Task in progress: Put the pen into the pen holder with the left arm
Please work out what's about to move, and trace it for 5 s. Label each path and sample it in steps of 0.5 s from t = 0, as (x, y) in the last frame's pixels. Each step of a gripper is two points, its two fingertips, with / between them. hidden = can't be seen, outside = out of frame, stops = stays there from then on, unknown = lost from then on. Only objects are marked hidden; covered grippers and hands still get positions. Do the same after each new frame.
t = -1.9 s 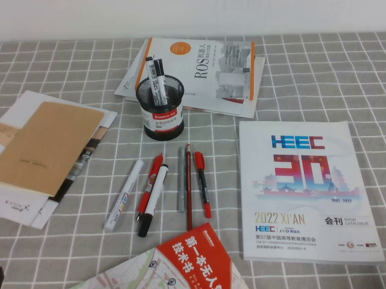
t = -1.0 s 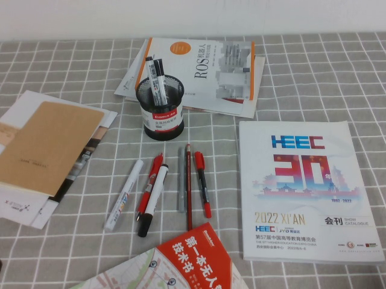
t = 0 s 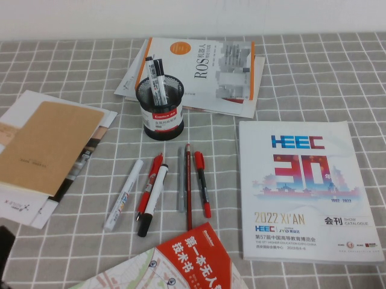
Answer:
white paint marker: (124, 195) (124, 195) (124, 195) (124, 195) (124, 195) (120, 192) (123, 146) (130, 102) (138, 62) (142, 42) (146, 61)
robot's left gripper: outside/(0, 236) (48, 210)/(48, 210) (107, 194)/(107, 194) (120, 187)/(130, 192) (114, 192)/(128, 199) (115, 196)/(120, 199) (125, 156)/(131, 158) (97, 76)/(105, 77) (137, 54)/(144, 56) (139, 43)/(145, 43) (146, 66)/(152, 67)

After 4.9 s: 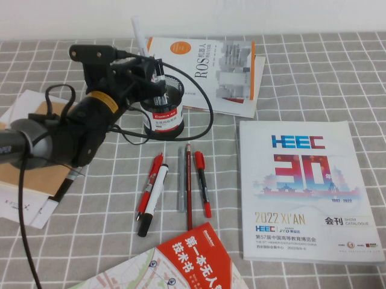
white paint marker: (146, 59) (148, 70) (153, 87) (154, 90) stops
robot's left gripper: (145, 62)/(151, 62) (147, 71)/(153, 71) (139, 69)/(153, 71) (108, 27)/(110, 28) (33, 82)/(33, 82) outside outside outside outside outside outside

